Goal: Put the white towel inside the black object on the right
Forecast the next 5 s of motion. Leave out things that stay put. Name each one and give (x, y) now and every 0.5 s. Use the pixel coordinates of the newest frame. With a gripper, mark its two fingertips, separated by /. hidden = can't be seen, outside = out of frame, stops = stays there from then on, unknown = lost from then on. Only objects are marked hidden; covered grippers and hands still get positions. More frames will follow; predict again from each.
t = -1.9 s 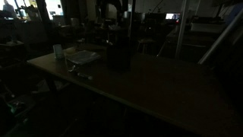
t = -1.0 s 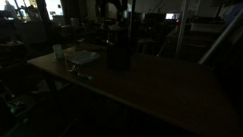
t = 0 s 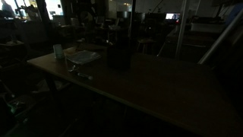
white towel: (83, 57) (83, 57) (83, 57) (83, 57) (83, 57) (82, 59) (82, 58) (87, 51) (97, 41) (110, 38) (115, 42)
black robot gripper: (79, 25)/(95, 26) (74, 28)/(91, 29) (75, 37)/(91, 38) (79, 50)/(93, 50) (81, 54)/(92, 54) (83, 56)/(89, 56) (85, 53)/(87, 53) (88, 44)/(90, 44) (97, 34)/(99, 33) (109, 29)/(111, 29) (115, 34)/(117, 34)

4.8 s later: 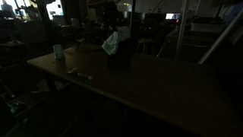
white towel: (115, 40) (115, 44) (115, 47) (115, 49) (115, 48) (116, 48) (117, 48) (117, 48) (117, 48) (117, 49) (117, 50)
black robot gripper: (115, 32)/(117, 32) (115, 38)/(117, 38) (115, 44)/(117, 44) (115, 49)/(117, 49) (114, 49)/(118, 49) (115, 44)/(122, 44) (116, 38)/(126, 38) (114, 40)/(120, 41) (115, 44)/(118, 44) (116, 48)/(119, 48) (118, 53)/(121, 53)

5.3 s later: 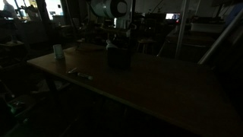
black robot gripper: (118, 55)/(121, 55) (118, 49)/(121, 49) (114, 41)/(116, 41) (104, 37)/(107, 37) (97, 42)/(99, 41) (100, 42)/(103, 41) (103, 41)/(105, 41) (105, 41)/(108, 40) (108, 42)/(110, 42) (111, 44)/(114, 43) (116, 46)/(119, 46)

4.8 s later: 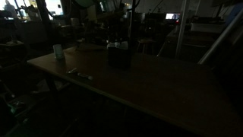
white towel: (118, 49) (118, 50) (116, 51) (114, 52) stops
black robot gripper: (115, 45)/(118, 45) (117, 49)/(120, 48) (117, 52)/(120, 52) (116, 54)/(118, 54) (117, 51)/(119, 51) (112, 42)/(115, 41) (100, 39)/(102, 38) (92, 42)/(99, 39) (88, 45)/(101, 38) (91, 48)/(105, 39) (98, 48)/(107, 41)

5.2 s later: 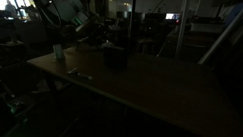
white towel: (112, 51) (113, 51) (115, 51) (117, 51) (118, 52) (118, 53) (118, 54) hidden hidden hidden hidden
black box container: (115, 57) (115, 57) (117, 57) (118, 58) (119, 58) (119, 59) (118, 59) (120, 59) (123, 60) (122, 59) (119, 57)
black robot gripper: (101, 48)/(108, 42) (105, 45)/(108, 43) (107, 45)/(109, 44) (111, 45)/(113, 44) (115, 47)/(117, 46) (117, 50)/(120, 49) (118, 51)/(120, 51) (120, 52)/(123, 52) (122, 54)/(125, 53) (120, 56)/(123, 56) (117, 57)/(120, 58)

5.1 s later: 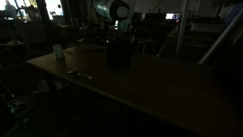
black box container: (118, 57) (118, 57) (118, 57) (118, 57) (118, 57) (118, 57) (118, 57) (117, 57) (115, 57) (114, 57) (111, 57)
black robot gripper: (116, 57)/(119, 58) (116, 53)/(118, 53) (115, 47)/(118, 48) (111, 46)/(120, 47) (110, 47)/(122, 48) (111, 49)/(121, 50) (113, 52)/(118, 53) (113, 54)/(116, 54) (111, 55)/(114, 55) (110, 54)/(113, 55) (108, 50)/(111, 50)

